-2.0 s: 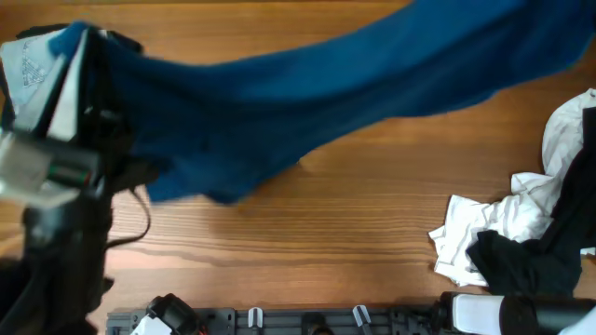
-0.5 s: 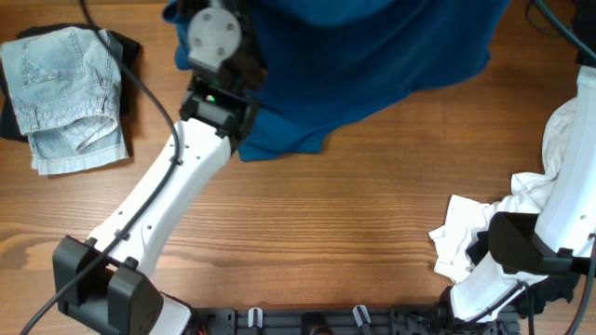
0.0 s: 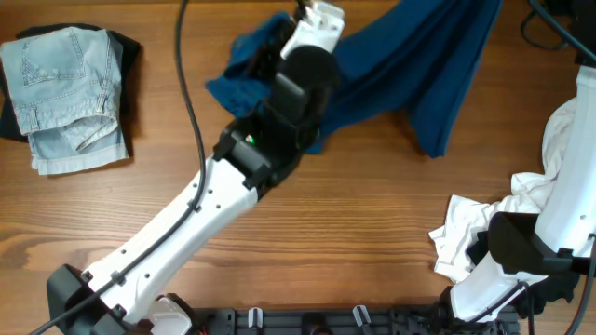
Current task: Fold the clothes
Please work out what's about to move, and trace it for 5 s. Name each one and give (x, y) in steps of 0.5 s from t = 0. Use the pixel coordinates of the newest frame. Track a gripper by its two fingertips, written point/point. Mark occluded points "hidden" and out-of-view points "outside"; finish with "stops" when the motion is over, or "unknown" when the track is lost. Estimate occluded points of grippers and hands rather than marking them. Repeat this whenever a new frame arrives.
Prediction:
blue shirt: (363, 74) (349, 66) (321, 52) (270, 43) (321, 47) (311, 34) (303, 26) (288, 37) (284, 28) (277, 39) (286, 39)
robot's left gripper: (284, 21)/(284, 21) (203, 1)/(203, 1) outside outside outside outside outside outside outside outside outside

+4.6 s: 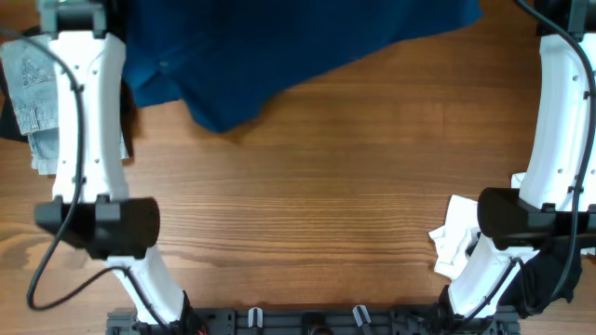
blue shirt: (275, 42) (289, 38) (303, 33) (307, 44) (300, 61) (303, 81) (291, 103) (291, 118) (293, 127) stops
robot's left gripper: outside outside outside outside (199, 4)/(199, 4) (194, 65)/(194, 65) (198, 100)/(199, 99) (214, 125)/(214, 125) (225, 174)/(225, 174) (198, 185)/(199, 185) (150, 194)/(150, 194)
robot's right gripper: outside outside outside outside (415, 26)/(415, 27) (416, 37)/(417, 37) (408, 83)/(408, 83) (396, 128)/(396, 128) (381, 194)/(381, 194) (426, 166)/(426, 167) (452, 161)/(452, 162)

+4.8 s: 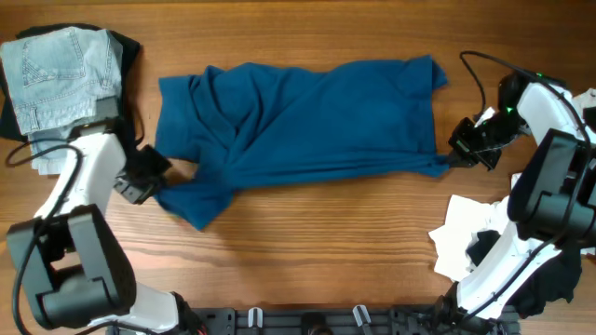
blue shirt: (292, 128) (296, 133) (299, 138) (300, 140) (300, 140) (300, 140) (301, 140) (302, 140) (302, 140) (302, 140) (308, 138)
robot's left gripper: (157, 188)/(157, 188) (177, 222)/(178, 222) (222, 250)/(222, 250) (228, 256)/(251, 239) (232, 236)/(250, 221) (226, 165)/(227, 164) (220, 108)/(230, 103) (200, 94)/(210, 88) (198, 69)/(208, 63) (209, 82)/(209, 82) (236, 50)/(236, 50)
robot's right gripper: (444, 164)/(444, 164) (466, 167)/(466, 168) (472, 171)/(472, 172) (461, 158)/(485, 182) (446, 142)/(478, 171) (451, 77)/(486, 96) (435, 57)/(468, 59) (394, 65)/(442, 53) (396, 80)/(444, 69) (413, 79)/(426, 76) (419, 79)/(419, 79)

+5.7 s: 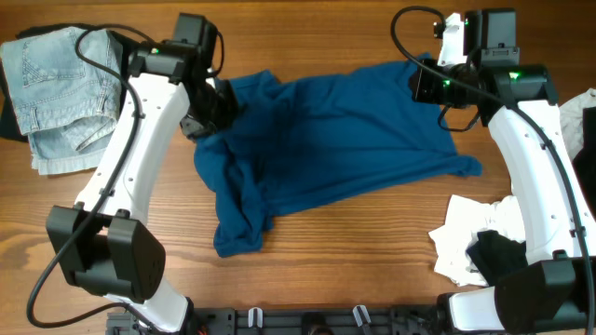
blue shirt: (319, 144) (328, 149) (332, 152) (332, 152) (332, 152) (332, 152) (332, 152) (335, 149) (345, 137) (340, 135) (338, 137)
robot's left gripper: (225, 125)/(225, 125) (261, 165)/(262, 165) (269, 175)/(269, 175) (271, 180)/(271, 180) (274, 181)/(274, 181) (276, 184)/(276, 184) (279, 188)/(279, 188) (278, 190)/(278, 190) (278, 190)/(278, 190) (281, 185)/(281, 185) (244, 141)/(244, 141)
robot's right gripper: (411, 82)/(416, 82) (402, 80)/(427, 88) (411, 84)/(441, 93) (406, 98)/(437, 108) (437, 59)/(463, 70) (438, 75)/(457, 86) (428, 69)/(440, 76) (429, 59)/(429, 59) outside outside outside

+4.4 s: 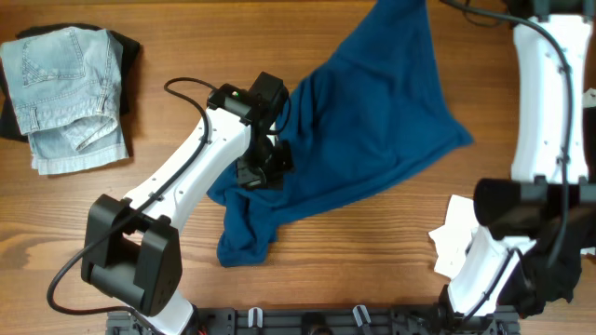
blue shirt: (341, 135) (338, 137) (336, 138) (333, 140) (332, 139) (310, 108) (297, 91) (307, 98) (321, 108) stops
robot's left gripper: (280, 187)/(280, 187) (261, 145)/(261, 145) (226, 164)/(250, 149) (211, 168)/(236, 150) (236, 159)/(236, 159) (212, 48)/(212, 48) (161, 8)/(161, 8) (170, 90)/(175, 84) (226, 87)/(244, 77) (208, 90)/(227, 76) (240, 97)/(246, 93)

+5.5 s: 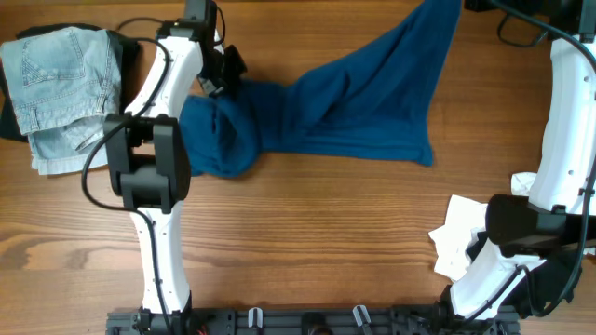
blue shirt: (321, 107) (305, 84) (309, 73) (317, 104) (321, 144) (279, 104) (303, 115) (303, 109) (303, 102) (307, 109) (319, 133)
robot's left gripper: (240, 83)/(240, 83) (189, 3)/(189, 3) outside (119, 39)/(119, 39) (25, 19)/(25, 19) outside (7, 16)/(7, 16) outside (28, 16)/(28, 16) (41, 42)/(41, 42) (75, 103)/(75, 103)
robot's right gripper: outside outside outside outside outside outside outside outside outside (587, 29)/(587, 29) (593, 61)/(593, 62)

